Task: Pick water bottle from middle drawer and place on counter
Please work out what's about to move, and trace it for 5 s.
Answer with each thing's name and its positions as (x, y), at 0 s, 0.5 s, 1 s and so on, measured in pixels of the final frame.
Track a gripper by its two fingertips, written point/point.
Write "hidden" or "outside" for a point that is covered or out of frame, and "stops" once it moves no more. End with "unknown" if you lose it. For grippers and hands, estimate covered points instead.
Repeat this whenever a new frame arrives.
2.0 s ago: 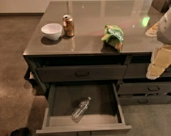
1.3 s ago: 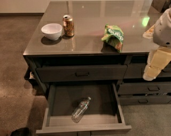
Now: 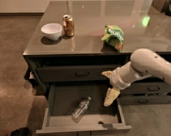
clear plastic water bottle: (81, 110) (81, 110) (81, 110) (81, 110) (81, 110) (81, 110) (81, 110) (80, 110) (78, 109) (77, 111) (76, 112)
robot gripper: (102, 73)/(106, 105) (101, 75)/(106, 107) (100, 76)/(106, 107) (95, 81)/(105, 109) (91, 87)/(102, 112) (86, 91)/(98, 115) (81, 94)/(93, 116) (79, 97)/(91, 118) (79, 100)/(90, 119) (79, 102)/(88, 117) (80, 104)/(85, 115)

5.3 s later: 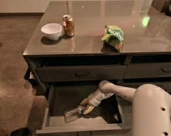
clear plastic water bottle: (76, 113) (79, 108) (83, 103) (87, 96) (91, 83) (95, 72) (96, 69) (99, 66) (101, 55) (98, 42) (94, 38)
robot gripper: (80, 105)/(84, 113) (84, 100)/(88, 109) (87, 95)/(92, 105) (91, 87)/(96, 98) (96, 75)/(101, 85) (101, 63)/(106, 74) (103, 60)/(107, 71) (105, 56)/(111, 67) (108, 43)/(115, 56) (104, 29)/(112, 42) (99, 25)/(108, 39)

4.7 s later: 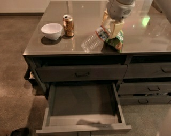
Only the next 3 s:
clear plastic water bottle: (97, 37) (92, 38) (88, 38) (86, 41) (84, 42) (83, 42) (81, 43)
robot gripper: (102, 24)/(111, 38) (98, 26)/(106, 39) (94, 27)/(102, 40) (93, 31)/(98, 43) (92, 34)/(94, 46) (90, 35)/(93, 47) (89, 36)/(91, 48)

